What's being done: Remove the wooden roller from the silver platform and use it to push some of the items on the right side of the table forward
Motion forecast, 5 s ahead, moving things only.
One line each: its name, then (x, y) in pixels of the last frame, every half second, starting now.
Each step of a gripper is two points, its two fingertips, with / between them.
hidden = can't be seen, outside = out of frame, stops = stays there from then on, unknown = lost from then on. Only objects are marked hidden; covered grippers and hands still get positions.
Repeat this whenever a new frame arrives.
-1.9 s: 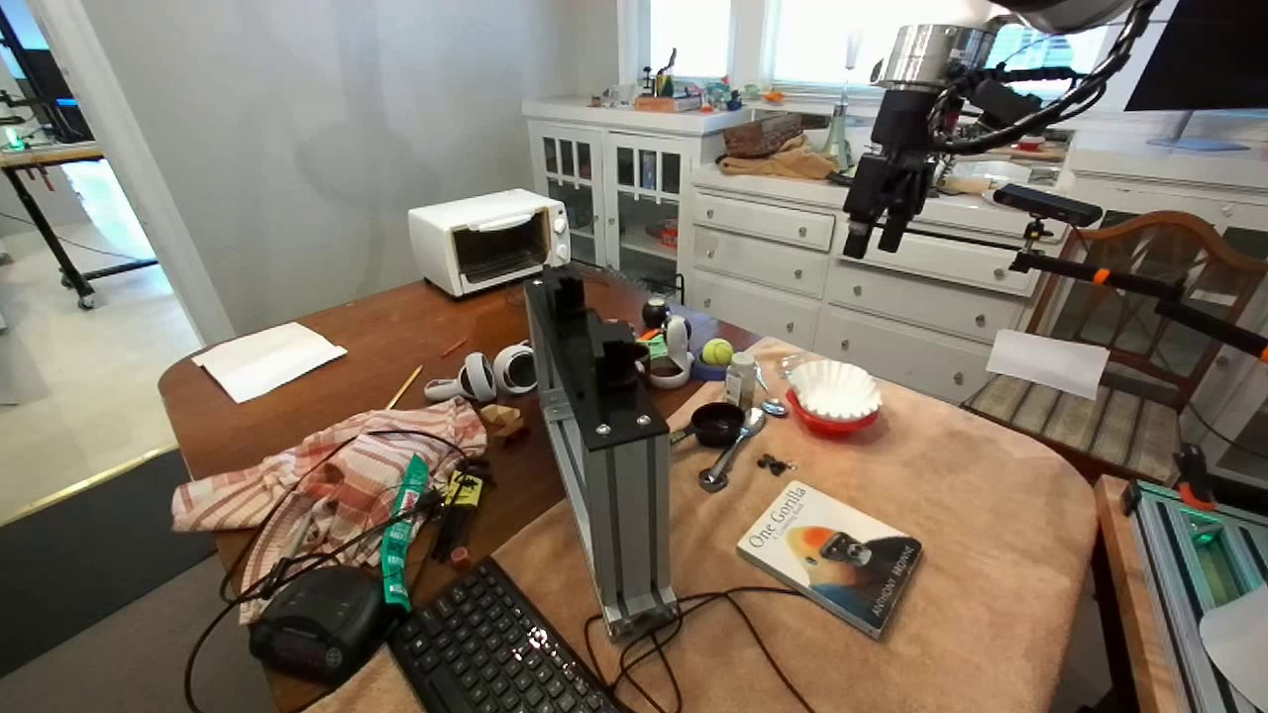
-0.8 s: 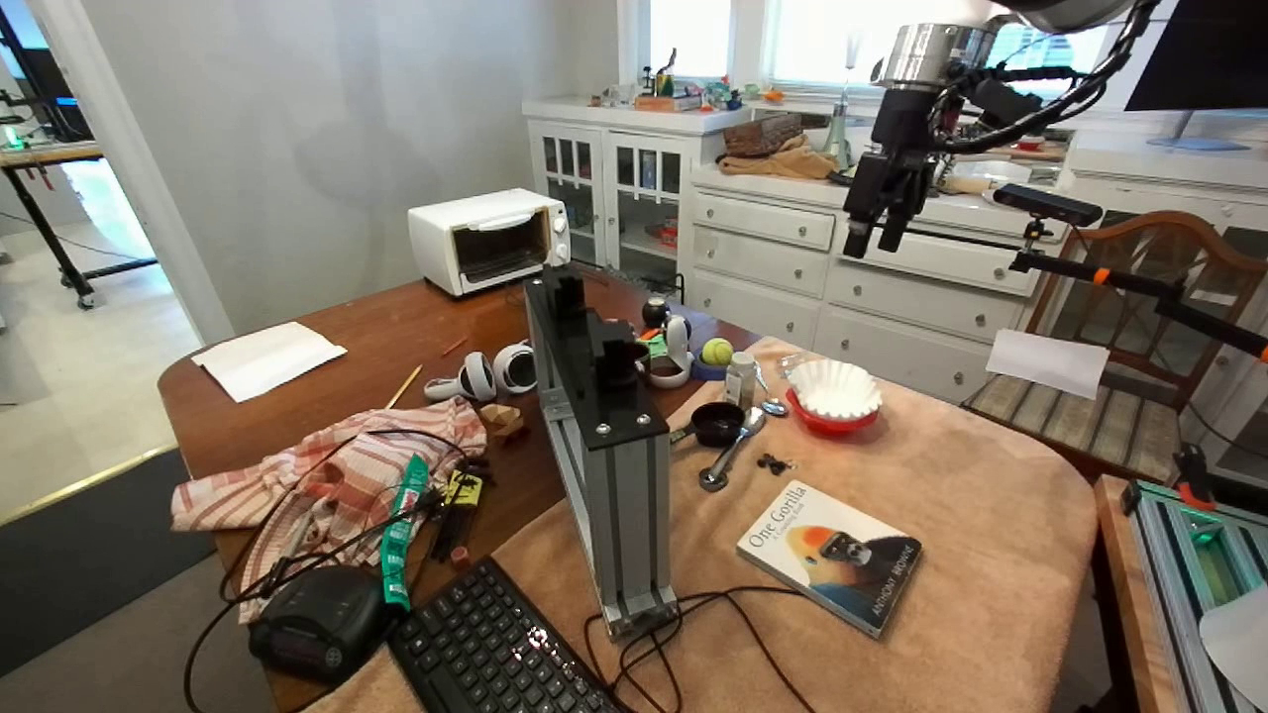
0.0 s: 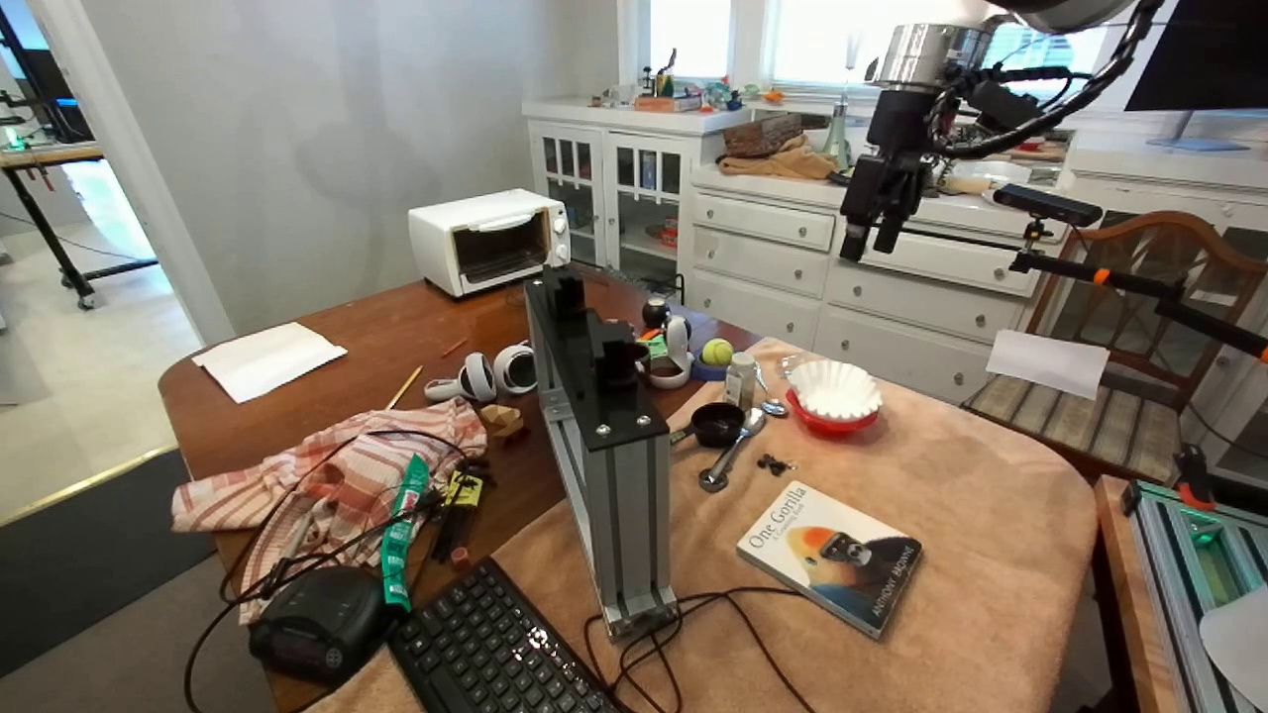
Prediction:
gripper: (881, 252)/(851, 260) (830, 266)/(819, 296) (726, 222)/(729, 261) (679, 203)/(680, 241) (668, 194)/(675, 232) (627, 182)/(655, 215) (567, 188)/(596, 222) (556, 193)/(577, 229) (576, 211)/(602, 242) (583, 248)/(609, 275) (576, 249)/(597, 275)

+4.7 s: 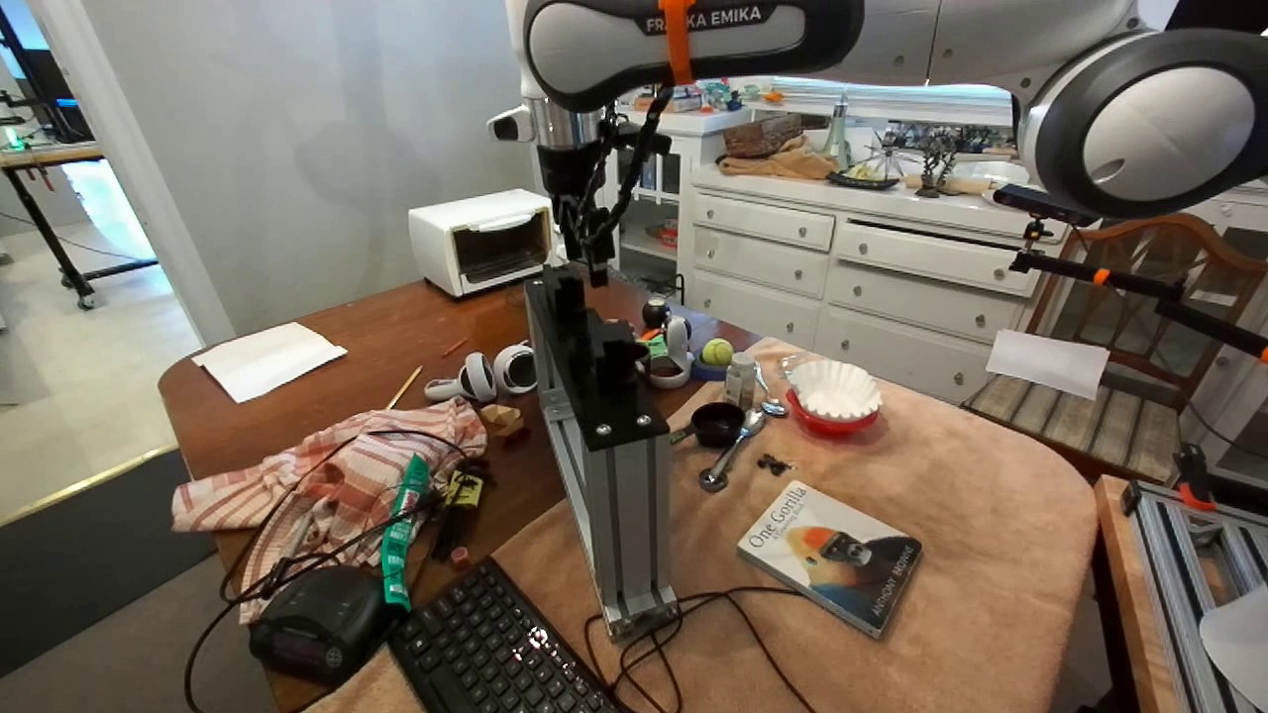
wooden-handled roller with black grip block: (563, 279) (563, 279) (563, 279) (563, 279) (563, 279) (563, 280) (564, 282) (565, 283) (609, 288) (657, 293) (660, 279)
gripper: (577, 257)/(601, 283) (576, 249)/(597, 275) (573, 264)/(595, 288) (559, 250)/(575, 279) (558, 247)/(571, 276) (563, 264)/(578, 293) (565, 278)/(578, 303) (567, 283)/(577, 302) (597, 281)/(607, 296) (652, 259)/(664, 271) (659, 227)/(663, 243)

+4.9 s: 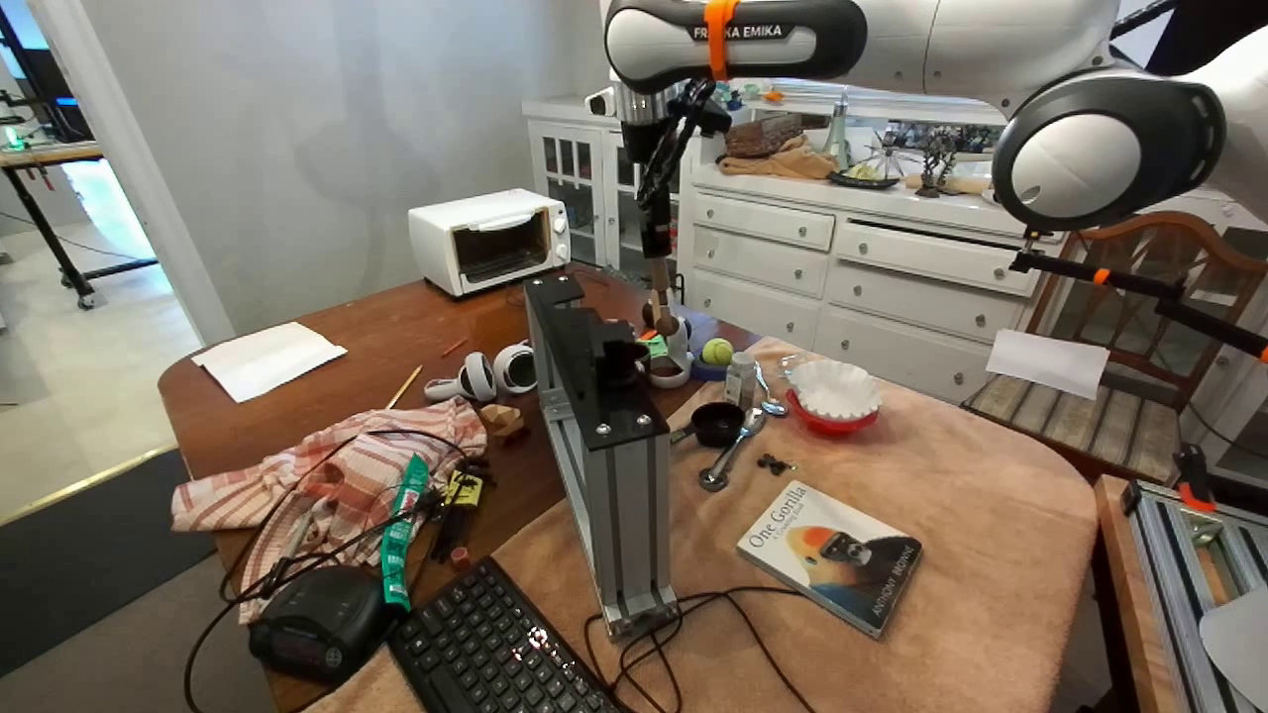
wooden-handled roller with black grip block: (660, 279) (665, 272) (741, 230) (780, 226) (768, 234) (752, 243) (738, 251) (743, 260) (743, 273) (730, 295) (722, 304)
gripper: (659, 227)/(664, 243) (666, 223)/(667, 238) (755, 187)/(748, 198) (800, 189)/(787, 195) (800, 196)/(786, 202) (778, 212)/(764, 217) (757, 223)/(743, 229) (765, 234)/(751, 244) (765, 237)/(752, 247) (749, 260)/(737, 272) (739, 269)/(728, 282)

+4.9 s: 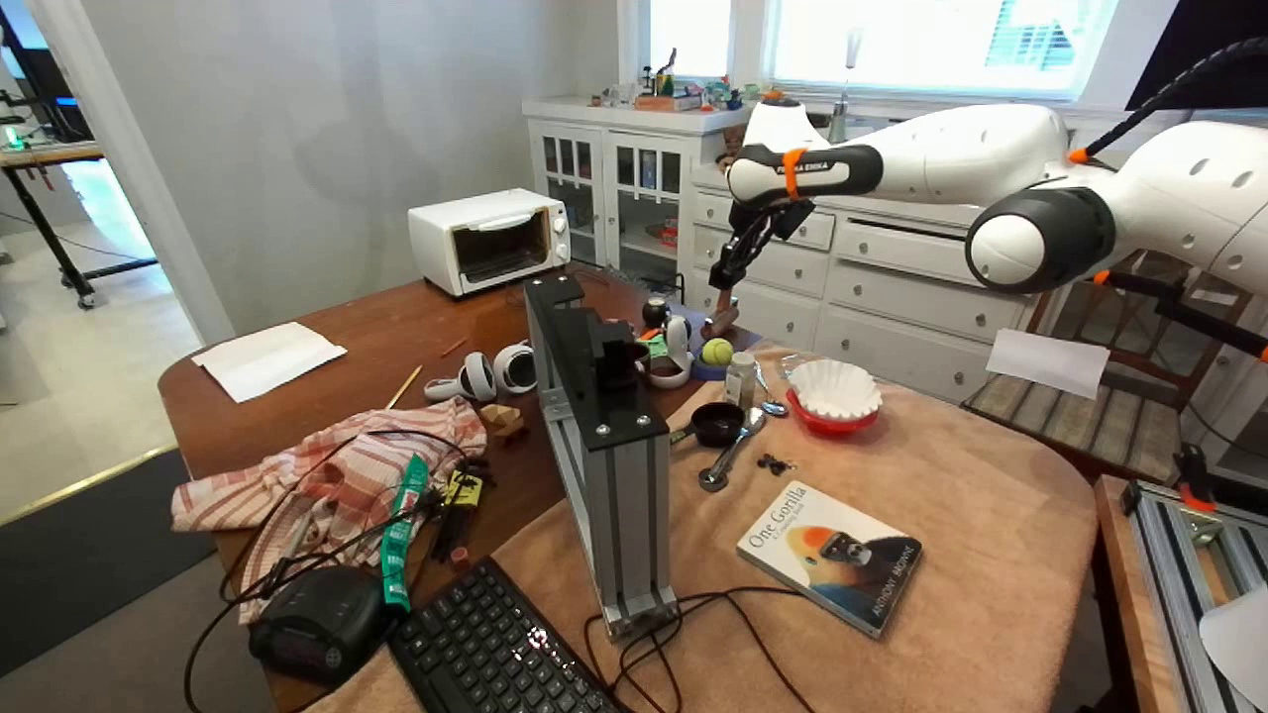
wooden-handled roller with black grip block: (723, 303) (711, 309) (702, 312) (697, 313) (682, 316) (655, 322) (643, 330) (635, 334) (648, 334) (679, 332) (704, 331)
small dark bottle with silver cap: (674, 331) (674, 331) (671, 331) (668, 330) (656, 328) (636, 327) (625, 325) (617, 324) stops
gripper: (740, 268)/(728, 281) (731, 275)/(719, 286) (719, 279)/(707, 290) (717, 280)/(706, 291) (700, 284)/(689, 294) (681, 285)/(669, 297) (674, 289)/(662, 301) (658, 304)/(646, 317) (671, 297)/(658, 309) (726, 282)/(716, 297) (739, 292)/(732, 307)

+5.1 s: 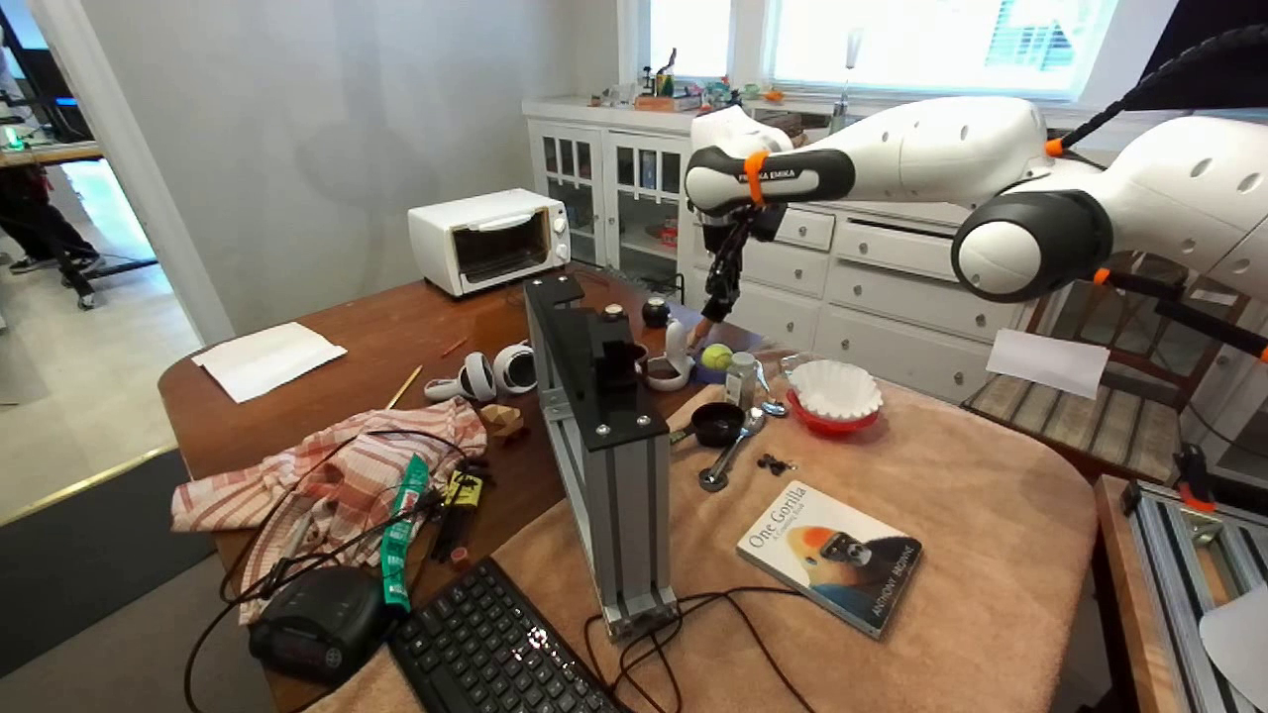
wooden-handled roller with black grip block: (701, 333) (686, 339) (660, 339) (648, 338) (657, 332) (685, 316) (681, 303) (677, 289) (694, 296) (727, 320) (754, 339)
gripper: (736, 296)/(729, 310) (725, 306)/(716, 318) (708, 312)/(698, 324) (689, 327)/(678, 340) (693, 308)/(681, 321) (705, 276)/(693, 288) (705, 275)/(693, 287) (690, 254)/(680, 267) (692, 224)/(684, 237) (724, 205)/(726, 215) (761, 186)/(772, 192)

